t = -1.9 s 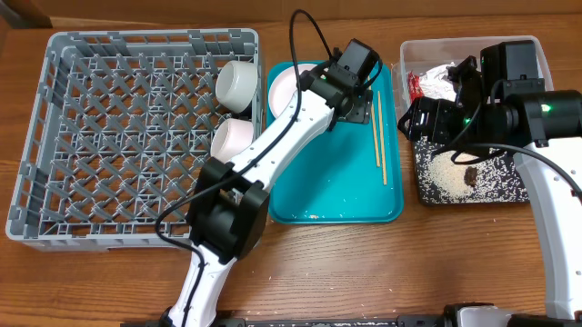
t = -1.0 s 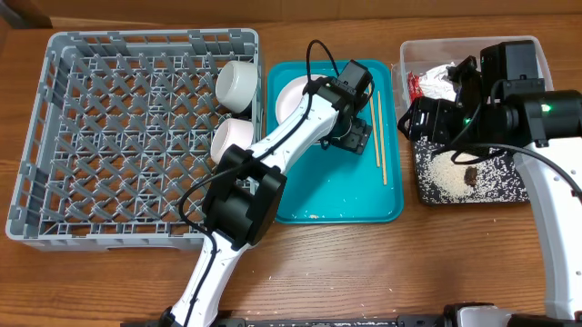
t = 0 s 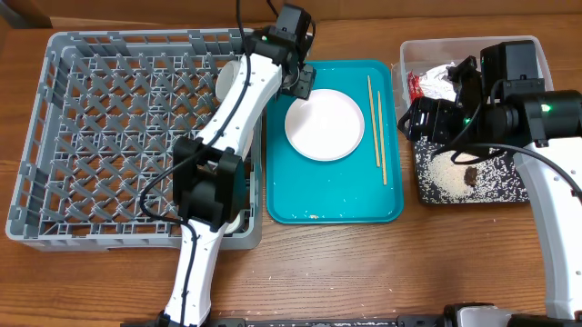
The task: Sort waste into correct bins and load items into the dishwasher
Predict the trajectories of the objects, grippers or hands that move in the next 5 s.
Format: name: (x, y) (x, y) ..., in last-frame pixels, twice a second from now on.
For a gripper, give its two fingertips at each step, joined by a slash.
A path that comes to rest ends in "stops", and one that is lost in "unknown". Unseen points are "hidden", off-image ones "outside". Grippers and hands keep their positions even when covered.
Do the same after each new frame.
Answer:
pink plate: (325, 124) (314, 94) (303, 63) (263, 38) (164, 28) (172, 45) (182, 62) stops
wooden chopstick: (374, 121) (374, 121) (374, 121) (374, 121) (374, 121) (374, 121) (374, 121) (374, 121) (374, 121) (374, 121) (361, 120)
robot's left gripper: (280, 82)/(304, 87) (285, 103)/(302, 108) (296, 112)/(296, 112) (210, 25)/(210, 25) (118, 28)/(119, 28) (154, 43)/(154, 43) (171, 48)/(209, 52) (297, 46)/(331, 46) (358, 117)/(385, 119) (350, 115)/(375, 115) (358, 115)/(365, 115)

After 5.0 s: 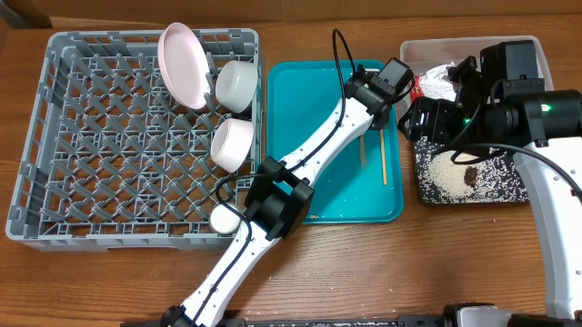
wooden chopstick: (361, 120) (322, 111) (244, 102) (191, 142) (199, 161) (204, 173) (204, 173) (204, 173) (204, 173) hidden (204, 173)
wooden chopstick: (382, 137) (382, 137) (382, 137) (382, 137) (382, 137) (382, 137) (382, 137) (375, 138) (336, 123) (244, 118) (180, 149)
robot's left gripper: (358, 115)/(365, 115) (322, 86)/(322, 86) (236, 98)/(236, 98) (191, 138)/(192, 138) (182, 146)/(204, 148) (319, 92)/(344, 90) (369, 134)/(391, 133) (372, 132)/(379, 132) (337, 130)/(337, 130) (222, 117)/(222, 117) (179, 147)/(179, 147)

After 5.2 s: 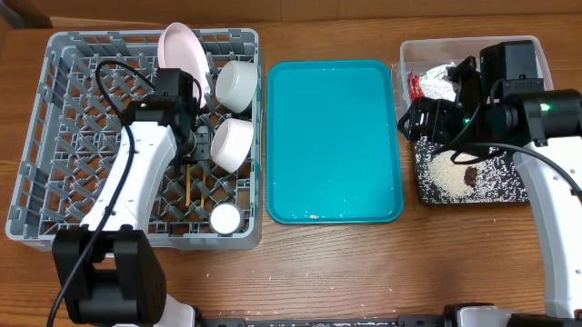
wooden chopstick: (188, 160) (201, 184) stops
robot's left gripper: (187, 156)/(188, 156) (179, 153)/(204, 150) (234, 116)/(279, 111) (251, 133)/(287, 107) (253, 135)/(288, 109) (253, 135)/(288, 109) (253, 135)/(288, 109) (253, 135)/(288, 109) (252, 137)/(288, 111) (205, 124)/(250, 109) (157, 177)/(201, 166)
robot's right gripper: (400, 126)/(444, 137) (400, 127)/(444, 137) (400, 127)/(444, 137) (426, 154)/(478, 153) (429, 164)/(488, 143) (408, 192)/(460, 171) (417, 185)/(469, 173) (419, 187)/(469, 179) stops

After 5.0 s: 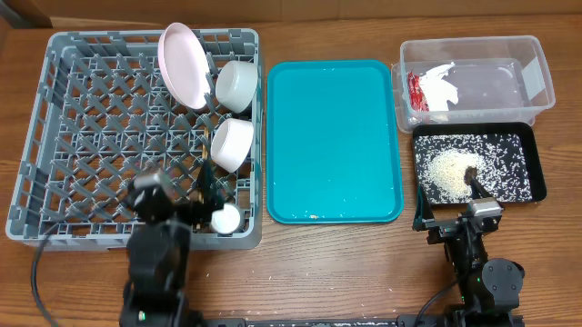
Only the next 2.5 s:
robot's left gripper: (157, 177)/(201, 166) (156, 199)/(201, 191) stops

